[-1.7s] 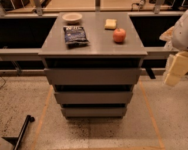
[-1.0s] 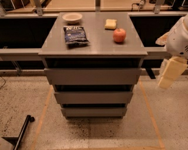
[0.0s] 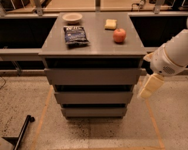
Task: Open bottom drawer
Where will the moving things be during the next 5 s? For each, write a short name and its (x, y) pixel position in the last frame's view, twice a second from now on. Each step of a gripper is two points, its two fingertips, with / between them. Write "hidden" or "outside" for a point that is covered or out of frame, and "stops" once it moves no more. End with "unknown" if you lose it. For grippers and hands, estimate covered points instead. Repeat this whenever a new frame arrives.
robot gripper with yellow fingers: (141, 98)/(144, 58) (134, 103)/(138, 66) (126, 108)/(131, 75) (119, 111)/(123, 81) (116, 112)/(120, 84) (114, 111)/(120, 85) (112, 111)/(118, 86) (110, 111)/(116, 89) (110, 113)/(116, 91) (110, 116)/(115, 94) (111, 118)/(116, 97)

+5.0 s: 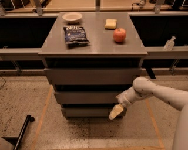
robot gripper with yellow fingers: (111, 118)/(116, 97) (110, 118)/(116, 98) (110, 118)/(116, 99) (109, 118)/(116, 100) (109, 117)/(116, 102) (110, 117)/(116, 103) (109, 117)/(116, 105) (108, 118)/(116, 105) (108, 118)/(116, 106) stops

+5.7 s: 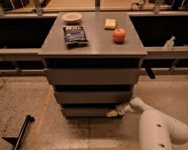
gray drawer: (94, 111) (94, 111) (94, 112) (94, 112) (94, 112) (94, 112) (94, 112) (94, 112) (94, 115) (94, 116) (94, 117)
robot gripper with yellow fingers: (108, 115)/(115, 107) (109, 115)/(113, 110) (109, 115)/(112, 112) (107, 114)/(110, 111) (105, 116)/(111, 109) (105, 117)/(115, 106) (105, 117)/(115, 106) (105, 116)/(114, 107) (108, 114)/(110, 112) (109, 119)/(111, 117) (109, 121)/(111, 118)

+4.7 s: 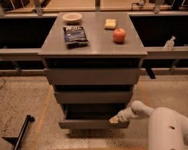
gray drawer: (94, 117) (94, 117) (94, 117) (94, 117) (94, 117) (94, 117) (94, 120) (94, 122) (94, 125) (94, 126) (94, 126)
robot gripper with yellow fingers: (110, 121)/(112, 118) (109, 121)/(111, 118) (109, 121)/(113, 117) (109, 121)/(117, 114) (109, 122)/(119, 111) (110, 125)/(120, 113) (110, 128)/(120, 118) (111, 130)/(119, 120) (113, 132)/(119, 123) (112, 132)/(117, 125) (110, 128)/(112, 124)

